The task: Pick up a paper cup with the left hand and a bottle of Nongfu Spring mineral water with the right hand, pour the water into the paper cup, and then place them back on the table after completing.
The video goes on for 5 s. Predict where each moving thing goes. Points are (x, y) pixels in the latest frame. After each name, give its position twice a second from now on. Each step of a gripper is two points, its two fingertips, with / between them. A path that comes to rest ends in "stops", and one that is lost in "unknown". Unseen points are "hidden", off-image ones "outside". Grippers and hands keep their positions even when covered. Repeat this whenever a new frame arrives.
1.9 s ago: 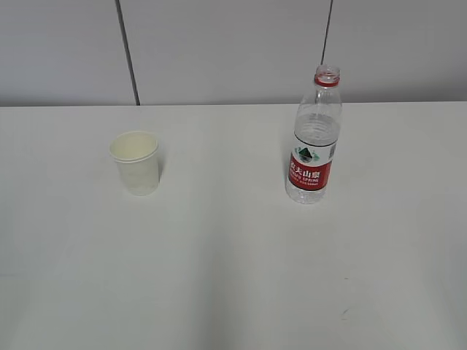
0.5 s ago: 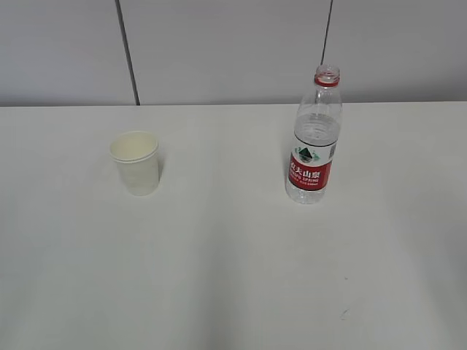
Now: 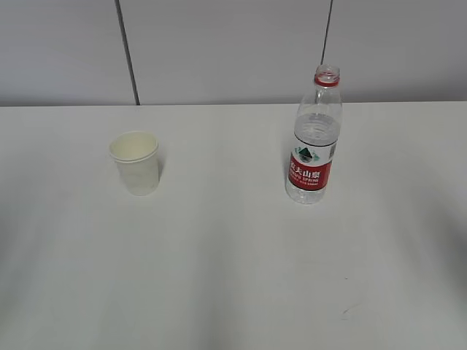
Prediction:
robot's left gripper: outside outside (1, 140)/(19, 143) (51, 190)/(65, 194) (72, 180)/(104, 193) (124, 162)/(153, 173) (135, 159)/(162, 168) (139, 160)/(158, 165) stops
robot's right gripper: outside outside (443, 124)/outside (429, 129)/outside (432, 117)/outside (433, 110)/outside (434, 104)/outside (432, 106)/outside (388, 134)/(430, 125) (345, 148)/(379, 143) (319, 149)/(352, 145)

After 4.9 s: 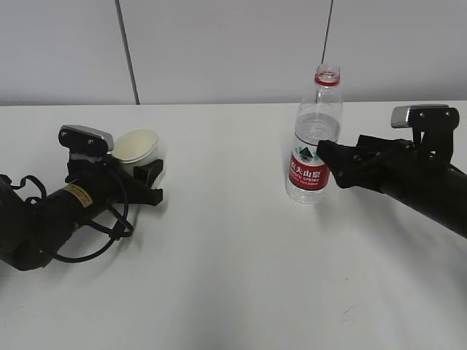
white paper cup: (138, 160) (138, 160) (138, 160) (144, 163) (168, 174) (197, 186) (212, 189) (219, 192) (230, 196) (239, 198) (239, 198)
clear water bottle with red label: (314, 139) (310, 136) (305, 134) (303, 132) (303, 131) (303, 129) (303, 126) (308, 127) (311, 126) stops
robot's left gripper: (140, 159)/(158, 165) (140, 159)/(158, 165) (140, 160)/(158, 165) (146, 161)/(164, 168) (167, 170)/(183, 179) (208, 189)/(222, 201) (216, 184)/(231, 196) (224, 188)/(238, 201) (241, 196)/(255, 211) (245, 195)/(259, 210) (246, 195)/(260, 209)
robot's right gripper: (323, 150)/(357, 145) (302, 147)/(333, 140) (281, 145)/(310, 138) (281, 142)/(303, 136) (282, 142)/(299, 137) (288, 146)/(305, 135) (287, 139)/(302, 122) (291, 140)/(302, 117) (299, 136)/(309, 113) (303, 135)/(310, 112) (306, 133)/(312, 109)

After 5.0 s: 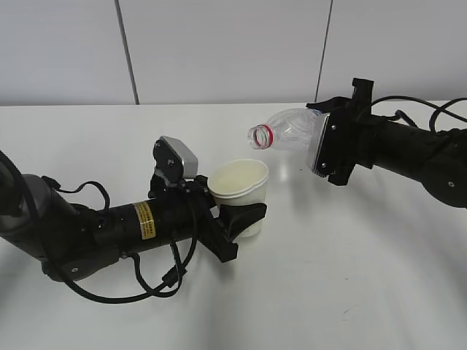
clear water bottle with red label: (312, 125) (310, 122) (309, 119) (306, 118) (303, 116) (303, 116) (303, 115) (303, 115) (305, 115) (308, 115) (312, 110)
robot's right gripper: (306, 133)/(312, 109) (306, 129)/(311, 105) (308, 122)/(313, 98) (305, 121)/(308, 97) (306, 119)/(309, 95) (306, 118)/(309, 95) (306, 118)/(309, 94) (306, 117)/(308, 93) (308, 116)/(311, 92) (306, 119)/(313, 95) (304, 118)/(315, 95)

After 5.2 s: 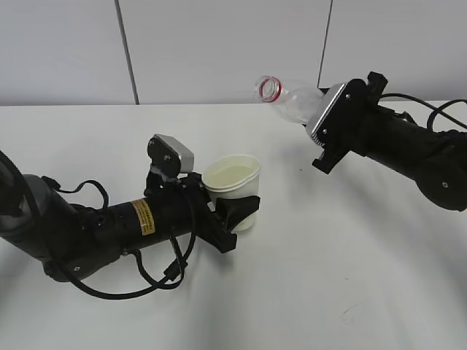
white paper cup: (233, 192) (229, 190) (210, 180) (185, 169) (148, 154) (125, 147) (117, 147) (115, 145) (118, 142) (120, 144) (122, 146)
clear water bottle with red label: (314, 109) (316, 101) (319, 97) stops
robot's left gripper: (239, 190)/(254, 202) (237, 188)/(253, 200) (217, 178)/(232, 188) (191, 166)/(206, 176) (150, 151)/(167, 158) (129, 145)/(147, 150) (120, 146)/(139, 151) (116, 145)/(136, 149) (121, 137)/(140, 142) (125, 146)/(144, 151) (125, 146)/(144, 151)
robot's right gripper: (303, 117)/(317, 96) (300, 113)/(319, 101) (300, 109)/(319, 104) stops

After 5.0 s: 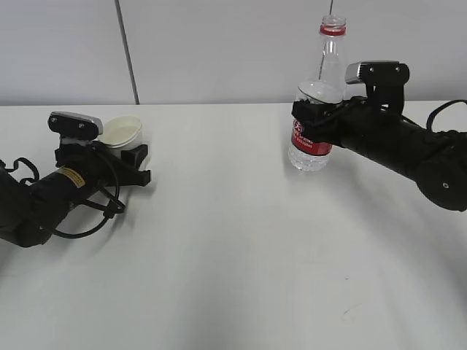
clear water bottle with red label: (320, 98) (320, 98) (320, 98) (318, 100) (314, 106) (311, 112) (311, 115) (312, 117) (310, 119) stops
robot's left gripper: (125, 146)/(144, 151) (122, 150)/(148, 156) (118, 145)/(145, 152) (100, 154)/(129, 160) (87, 152)/(118, 159) stops
robot's right gripper: (298, 109)/(317, 106) (298, 109)/(317, 106) (298, 109)/(317, 106) (298, 109)/(317, 106) (294, 123)/(312, 121) (293, 121)/(311, 117) (295, 126)/(313, 123) (293, 126)/(313, 123) (287, 138)/(316, 133) (293, 143)/(323, 137) (303, 151)/(334, 144)

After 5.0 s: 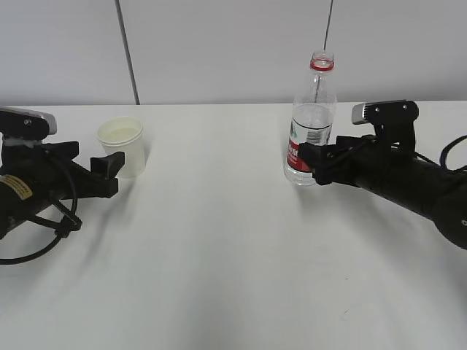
robot's left gripper: (85, 150)/(117, 157) (76, 135)/(109, 143) (64, 126)/(98, 132) (46, 70)/(80, 75) (19, 78)/(55, 81) (2, 126)/(39, 128) outside/(14, 166) outside/(1, 154) outside outside outside
robot's right gripper: (303, 151)/(334, 144) (323, 135)/(356, 128) (356, 77)/(397, 69) (388, 4)/outside outside/(455, 1) (429, 72)/outside (424, 82)/outside (455, 144)/outside outside outside outside

